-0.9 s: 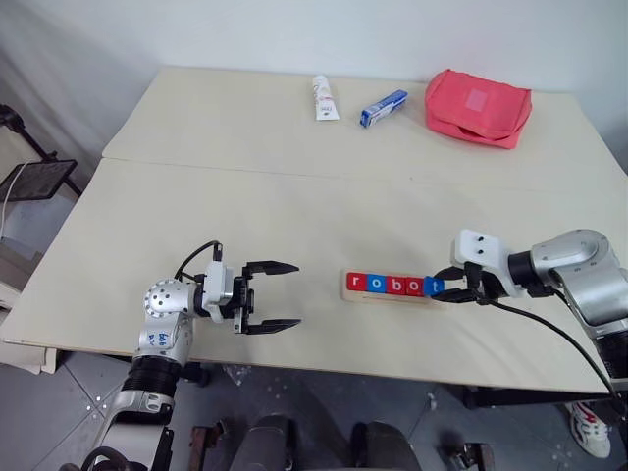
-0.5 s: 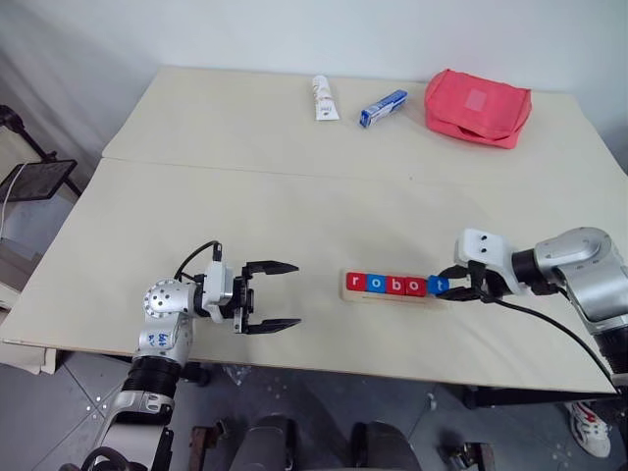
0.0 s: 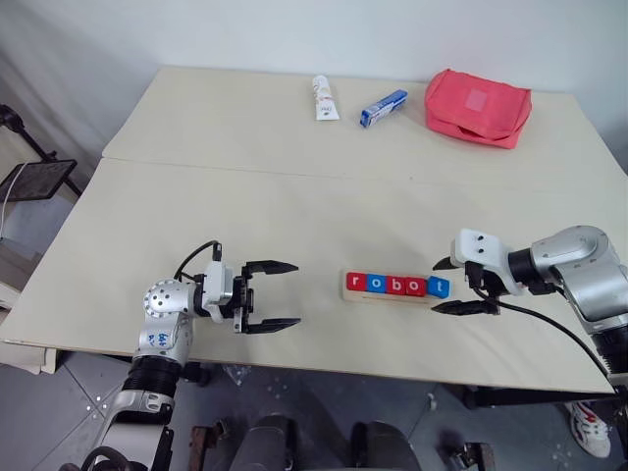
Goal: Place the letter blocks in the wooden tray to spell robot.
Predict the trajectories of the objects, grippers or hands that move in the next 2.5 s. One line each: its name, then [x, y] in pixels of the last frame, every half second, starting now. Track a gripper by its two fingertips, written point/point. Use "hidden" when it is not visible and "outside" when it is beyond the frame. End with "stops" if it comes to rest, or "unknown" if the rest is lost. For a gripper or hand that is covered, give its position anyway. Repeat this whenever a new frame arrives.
left gripper: [299, 268]/[301, 320] [301, 264]/[304, 315] [302, 264]/[304, 314] [295, 258]/[301, 307] [269, 243]/[280, 289] [245, 233]/[260, 274]
right gripper: [432, 269]/[431, 309] [454, 281]/[453, 286] [444, 285]/[444, 287] [454, 281]/[450, 295] [480, 290]/[475, 325] [503, 294]/[498, 339]

